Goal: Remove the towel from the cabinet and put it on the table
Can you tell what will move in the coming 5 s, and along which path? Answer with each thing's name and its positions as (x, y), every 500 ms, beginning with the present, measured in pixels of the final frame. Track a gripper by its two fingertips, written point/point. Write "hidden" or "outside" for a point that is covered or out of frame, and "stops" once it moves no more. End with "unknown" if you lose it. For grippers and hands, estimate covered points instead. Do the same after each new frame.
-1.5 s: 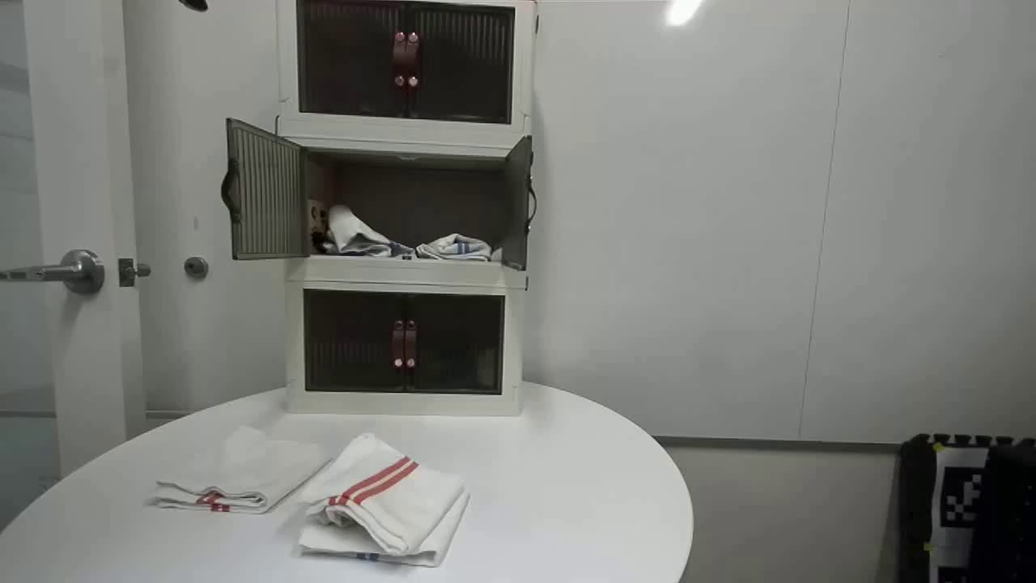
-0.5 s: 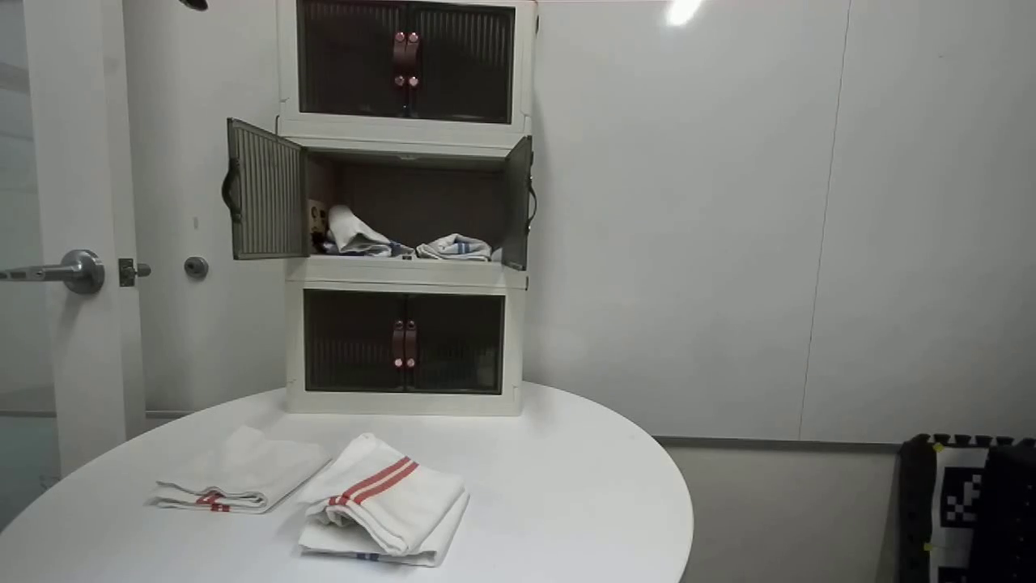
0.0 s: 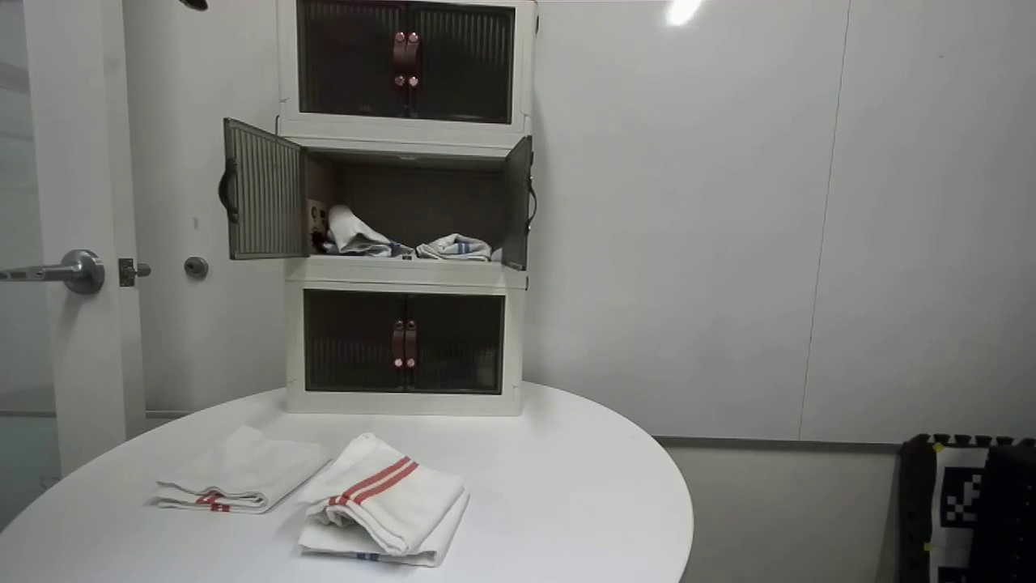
gripper: outside/(206, 7) outside/(206, 7) outside/(226, 22) (348, 59)/(272, 81) (388, 138)/(309, 137) (387, 138)/(307, 136) (404, 149)/(327, 152) (404, 166)/(337, 174) (370, 166)/(310, 174) (391, 175)/(335, 186) (408, 212)/(355, 221)

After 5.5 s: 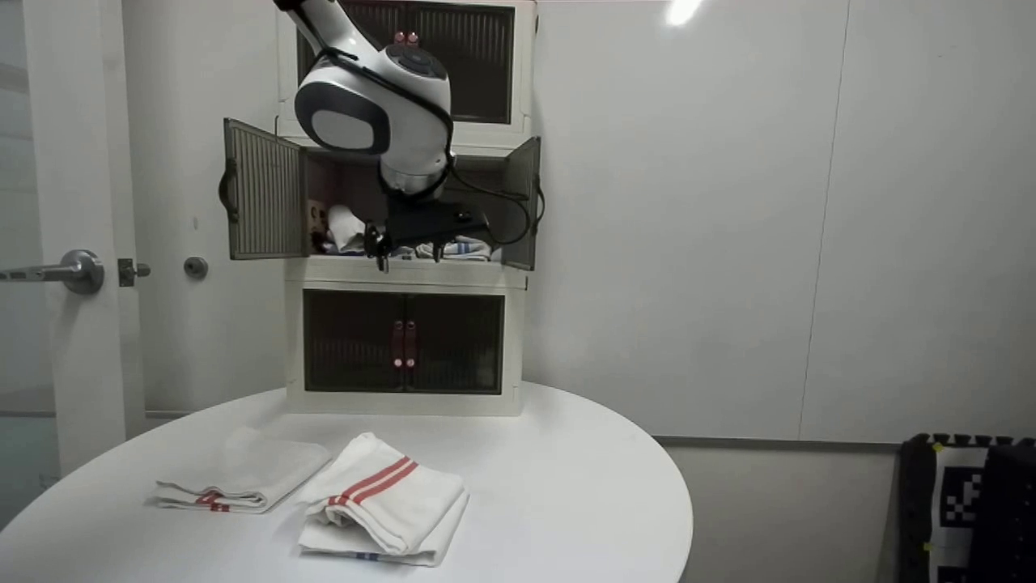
white towel with blue stripes: (364, 236) (364, 236) (364, 236) (364, 236) (364, 236) (366, 241) (367, 241) (371, 242) (378, 240) (376, 230) (346, 217)
gripper: (432, 260)/(384, 270) (428, 247)/(381, 257) (425, 249)/(377, 258) (423, 243)/(375, 249) (419, 243)/(373, 247) (389, 232)/(345, 236) (348, 219)/(317, 223) (346, 229)/(340, 230) (377, 232)/(374, 232) (384, 220)/(381, 220) (360, 171)/(355, 170)

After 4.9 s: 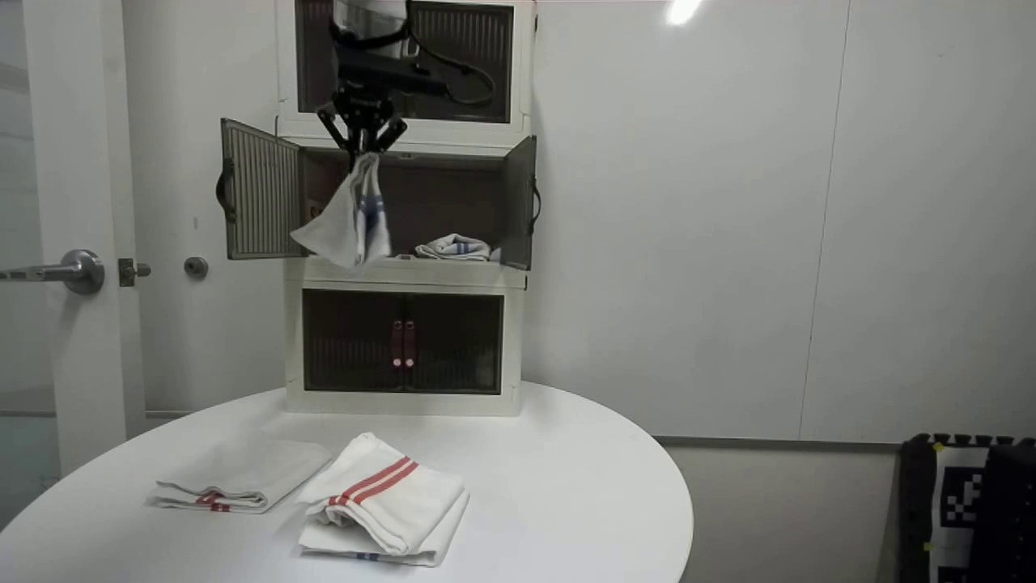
white towel with blue stripes: (348, 217) (330, 219) (324, 245) (338, 307) (353, 343) (382, 359) (417, 379) (441, 406) (442, 425) (442, 481) (446, 504)
gripper: (363, 181)/(358, 181) (344, 136)/(338, 135) (330, 198)/(324, 197) (354, 260)/(349, 260) (367, 301)/(361, 302) (395, 310)/(390, 311) (440, 317)/(435, 320) (461, 349)/(456, 351) (457, 372)/(452, 375) (442, 401)/(431, 407) (440, 395)/(394, 414)

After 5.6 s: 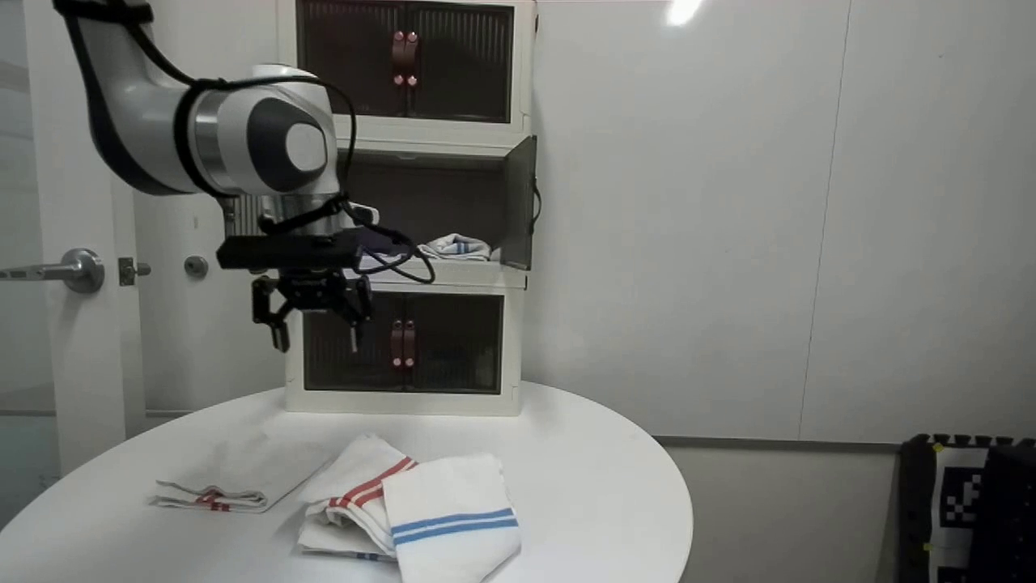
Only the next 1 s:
gripper: (356, 349)/(291, 352) (287, 291)/(231, 271) (292, 186)/(235, 163)

